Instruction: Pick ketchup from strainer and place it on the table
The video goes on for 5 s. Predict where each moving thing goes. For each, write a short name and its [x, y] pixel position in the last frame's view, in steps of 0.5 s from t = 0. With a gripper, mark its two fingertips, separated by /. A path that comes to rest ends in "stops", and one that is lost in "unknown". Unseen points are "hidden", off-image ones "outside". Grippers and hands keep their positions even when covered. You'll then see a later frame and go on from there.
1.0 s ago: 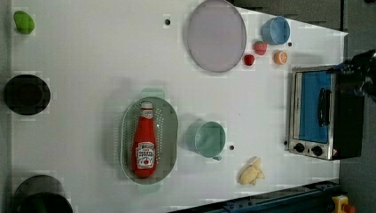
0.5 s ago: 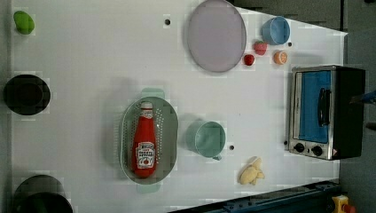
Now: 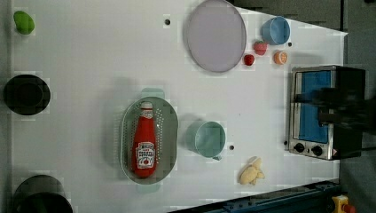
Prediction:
red ketchup bottle: [144, 143] [144, 143] [144, 143] [144, 143] [144, 143] [147, 146] [150, 150] [159, 149] [205, 121] [245, 102] [271, 99]
black robot gripper: [293, 98]/[318, 117] [185, 143]/[193, 152] [150, 152]/[154, 160] [133, 152]/[137, 157] [132, 151]/[135, 157] [134, 153]/[138, 159] [137, 154]/[141, 162] [146, 152]/[150, 161] [193, 121]/[204, 131] [234, 100]/[249, 110] [262, 94]/[279, 106]

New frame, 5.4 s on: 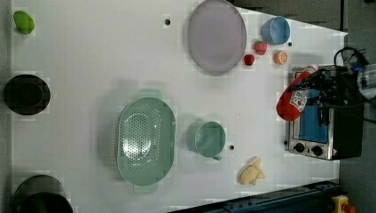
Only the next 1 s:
red ketchup bottle: [295, 96] [269, 104] [246, 112]
black robot gripper: [288, 89]/[305, 102] [267, 97]/[283, 110] [247, 104]/[261, 118]

